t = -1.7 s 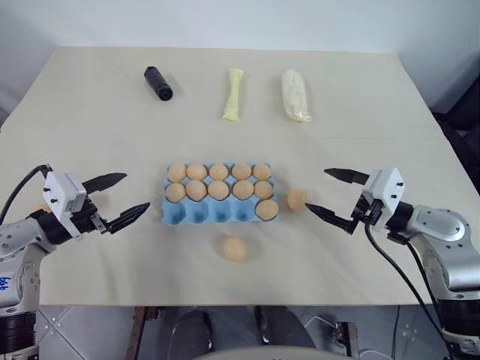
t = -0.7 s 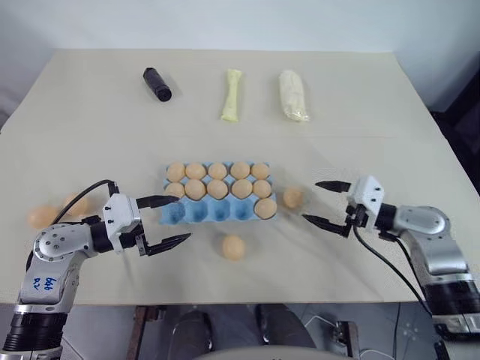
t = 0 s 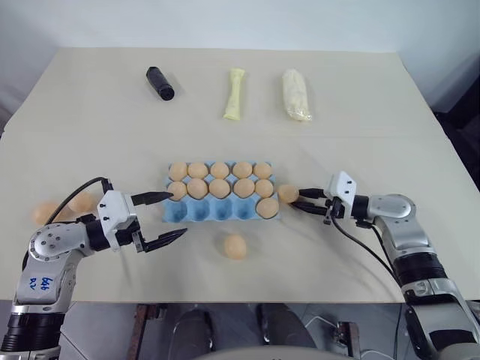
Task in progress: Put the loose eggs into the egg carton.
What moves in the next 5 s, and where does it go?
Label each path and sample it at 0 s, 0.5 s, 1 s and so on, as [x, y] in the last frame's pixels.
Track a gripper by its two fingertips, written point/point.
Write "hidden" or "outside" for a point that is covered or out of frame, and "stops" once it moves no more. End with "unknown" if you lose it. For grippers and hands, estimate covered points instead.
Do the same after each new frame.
brown egg: [288, 193] [287, 195] [286, 197] [292, 196] [282, 187] [260, 200] [246, 207] [245, 206] [245, 205] [243, 204] [240, 203]
brown egg: [235, 247] [235, 247] [235, 247] [234, 247] [230, 247] [234, 247] [236, 246] [235, 246] [235, 246] [239, 225] [233, 201]
brown egg: [80, 202] [80, 202] [79, 202] [77, 202] [71, 205] [76, 201] [79, 199] [77, 199] [77, 199] [75, 200] [73, 201]
brown egg: [47, 214] [46, 214] [45, 214] [44, 215] [38, 219] [44, 213] [46, 211] [43, 211] [43, 211] [41, 213] [39, 215]
left gripper: [173, 194]/[187, 229] [171, 194]/[186, 227] [169, 193]/[185, 226] [166, 192]/[183, 224] [163, 191]/[179, 223] [163, 190]/[180, 221] [171, 192]/[185, 224] [177, 198]/[188, 231] [163, 206]/[176, 238] [157, 209]/[170, 240] [158, 205]/[172, 236]
right gripper: [297, 192]/[289, 203] [290, 188]/[285, 206] [282, 183]/[280, 209] [282, 181]/[281, 207] [269, 176]/[266, 197] [269, 176]/[262, 208] [289, 189]/[280, 226] [291, 213]/[283, 250] [238, 223]/[236, 262] [239, 208]/[232, 243] [236, 183]/[225, 216]

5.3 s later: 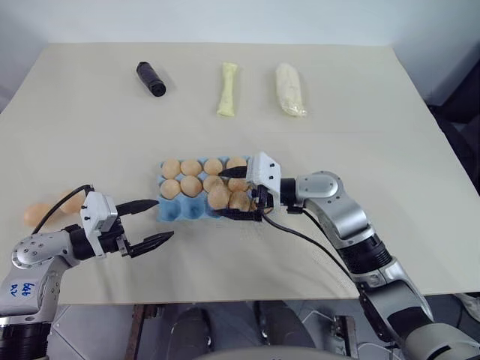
brown egg: [239, 202] [236, 204] [241, 204] [245, 204] [248, 204] [249, 203] [242, 199] [239, 199] [243, 200] [241, 199] [239, 199]
brown egg: [218, 198] [214, 208] [219, 207] [223, 207] [227, 206] [227, 204] [220, 200] [216, 200] [221, 200] [218, 200] [216, 200]
brown egg: [71, 202] [66, 205] [75, 201] [82, 197] [89, 193] [162, 175] [197, 199] [193, 200] [199, 199] [196, 200] [194, 200]
brown egg: [37, 216] [32, 219] [39, 212] [40, 208] [41, 203] [40, 204] [37, 206] [41, 207] [55, 200] [46, 202] [63, 202]
blue egg carton: [214, 188] [211, 189] [216, 188] [220, 188] [224, 188] [225, 187] [219, 182] [215, 182] [220, 182] [217, 182] [216, 182]
left gripper: [159, 202]/[174, 232] [105, 200]/[135, 217] [87, 203]/[118, 212] [82, 197]/[111, 199] [77, 191]/[104, 186] [159, 162]/[181, 177] [200, 181]/[214, 210] [76, 205]/[113, 213] [15, 234]/[58, 223] [12, 198]/[47, 187] [57, 191]/[83, 188]
right gripper: [217, 174]/[212, 211] [278, 176]/[269, 214] [284, 181]/[275, 220] [280, 183]/[273, 224] [276, 184]/[270, 229] [279, 181]/[270, 223] [283, 178]/[271, 219] [269, 179]/[262, 222] [263, 178]/[257, 222] [264, 177]/[257, 221] [266, 176]/[257, 218]

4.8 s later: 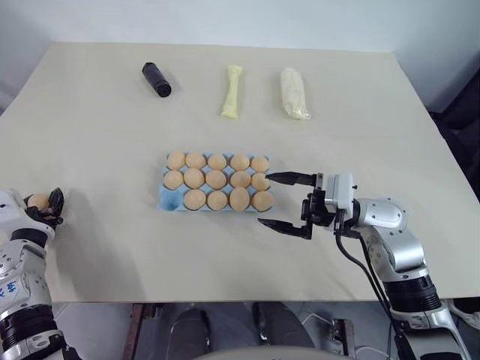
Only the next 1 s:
brown egg: [40, 204] [98, 199] [156, 194]
left gripper: [31, 196]/[59, 187] [97, 183]/[120, 188] [164, 171]/[181, 189]

